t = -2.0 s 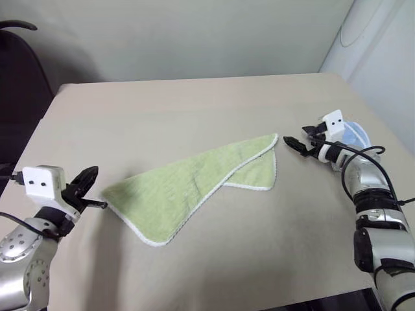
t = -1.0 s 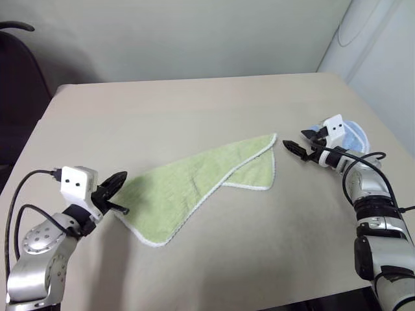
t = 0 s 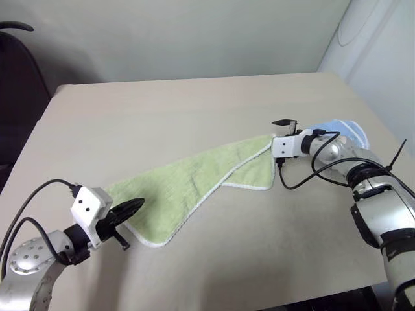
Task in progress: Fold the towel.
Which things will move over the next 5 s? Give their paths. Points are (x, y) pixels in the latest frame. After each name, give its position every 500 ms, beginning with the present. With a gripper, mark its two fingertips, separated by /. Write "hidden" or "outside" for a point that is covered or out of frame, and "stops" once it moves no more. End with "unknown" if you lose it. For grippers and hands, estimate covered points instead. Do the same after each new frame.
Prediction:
green towel with white trim: (189, 184) (189, 184) (189, 184) (189, 184) (196, 179) (209, 165) (209, 147) (209, 129) (207, 181) (198, 177) (199, 176)
left gripper: (144, 199)/(145, 201) (139, 200)/(139, 201) (145, 212)/(146, 230) (160, 225)/(158, 250) (160, 213)/(158, 226) (148, 169)/(149, 173) (132, 155)/(133, 158) (115, 141)/(117, 144) (121, 224)/(123, 227) (118, 175)/(119, 178) (123, 177)/(129, 181)
right gripper: (269, 146)/(272, 122) (267, 139)/(267, 135) (267, 139)/(267, 136) (266, 140)/(266, 138) (269, 137)/(269, 135) (276, 132)/(276, 129) (286, 134)/(287, 131) (296, 135)/(297, 133) (310, 165)/(311, 161) (274, 136)/(275, 133) (268, 139)/(270, 135)

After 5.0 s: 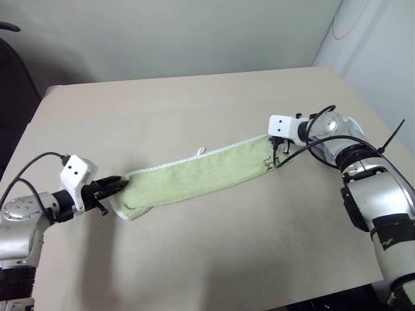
green towel with white trim: (199, 176) (199, 176) (199, 176) (199, 176) (199, 176) (202, 174) (230, 164) (209, 172) stops
left gripper: (123, 177)/(129, 181) (95, 177)/(119, 189) (133, 185)/(152, 210) (159, 187)/(176, 214) (162, 187)/(180, 213) (163, 188)/(180, 214) (163, 187)/(180, 213) (165, 185)/(183, 211) (157, 178)/(177, 198) (146, 170)/(169, 183) (151, 177)/(166, 185)
right gripper: (268, 139)/(270, 135) (281, 133)/(294, 112) (293, 154)/(283, 144) (290, 163)/(282, 150) (275, 158)/(264, 141) (275, 151)/(273, 148) (299, 130)/(298, 127) (243, 157)/(243, 155) (236, 156)/(237, 154) (237, 143)/(238, 141) (233, 144)/(233, 142)

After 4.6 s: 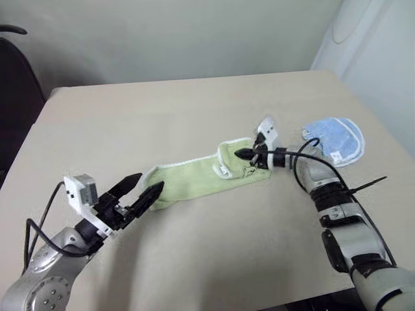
green towel with white trim: (209, 174) (211, 173) (213, 173) (214, 172) (205, 169) (196, 164) (210, 165) (223, 167) stops
left gripper: (142, 173)/(164, 181) (154, 178)/(166, 185) (165, 182)/(168, 190) (171, 182)/(169, 189) (158, 178)/(158, 183) (151, 156)/(152, 161) (203, 154)/(203, 158) (246, 161)/(245, 163) (242, 159)/(241, 162) (226, 157)/(226, 159) (210, 154)/(210, 157)
right gripper: (235, 154)/(235, 152) (233, 142)/(233, 140) (231, 130)/(232, 128) (231, 123)/(232, 121) (233, 121)/(234, 119) (237, 121)/(238, 119) (250, 112)/(251, 110) (261, 109)/(262, 107) (257, 122)/(258, 120) (246, 141)/(247, 139) (235, 160)/(236, 158)

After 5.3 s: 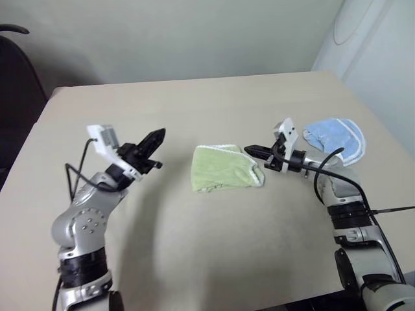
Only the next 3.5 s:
green towel with white trim: (224, 168) (227, 168) (233, 168) (237, 168) (138, 128) (80, 154) (65, 172) (73, 168)
left gripper: (164, 128)/(165, 132) (185, 155)/(184, 159) (222, 165)/(219, 171) (226, 169)/(224, 172) (129, 128)/(129, 133) (74, 157)/(76, 161) (41, 165)/(47, 169) (7, 141)/(22, 146)
right gripper: (244, 149)/(246, 147) (243, 141)/(255, 131) (246, 137)/(260, 127) (248, 133)/(262, 124) (250, 131)/(264, 123) (244, 131)/(257, 123) (243, 133)/(256, 124) (249, 134)/(262, 126)

